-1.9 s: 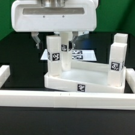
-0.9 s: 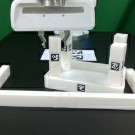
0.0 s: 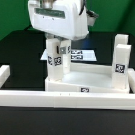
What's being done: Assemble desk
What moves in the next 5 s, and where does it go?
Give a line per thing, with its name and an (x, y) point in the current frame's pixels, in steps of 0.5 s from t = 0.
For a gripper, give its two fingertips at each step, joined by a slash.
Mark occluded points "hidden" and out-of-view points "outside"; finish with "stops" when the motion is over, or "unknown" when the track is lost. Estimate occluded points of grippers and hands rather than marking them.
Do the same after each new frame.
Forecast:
white desk leg: (55, 60) (56, 60) (56, 60) (56, 60) (55, 60) (53, 61) stops
gripper: (54, 50)/(60, 52) (51, 50)/(66, 53) (43, 50)/(69, 51) (40, 52)/(67, 51) (45, 52)/(60, 51) (47, 52)/(59, 52) (49, 51)/(58, 53) (47, 51)/(62, 55) (40, 52)/(66, 53) (38, 53)/(64, 50) (42, 53)/(58, 50)

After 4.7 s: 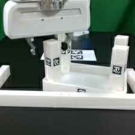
gripper: (38, 53)/(62, 50) (44, 53)/(55, 51) (47, 52)/(58, 52) (50, 51)/(59, 54) (45, 50)/(63, 54) (40, 51)/(65, 53) (39, 53)/(64, 51) (40, 53)/(62, 50) (46, 52)/(56, 51) (44, 52)/(56, 52) (46, 51)/(57, 53)

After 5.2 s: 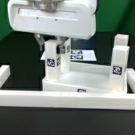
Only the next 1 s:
gripper: (47, 51)/(58, 52) (46, 49)/(59, 53) (53, 38)/(75, 42)

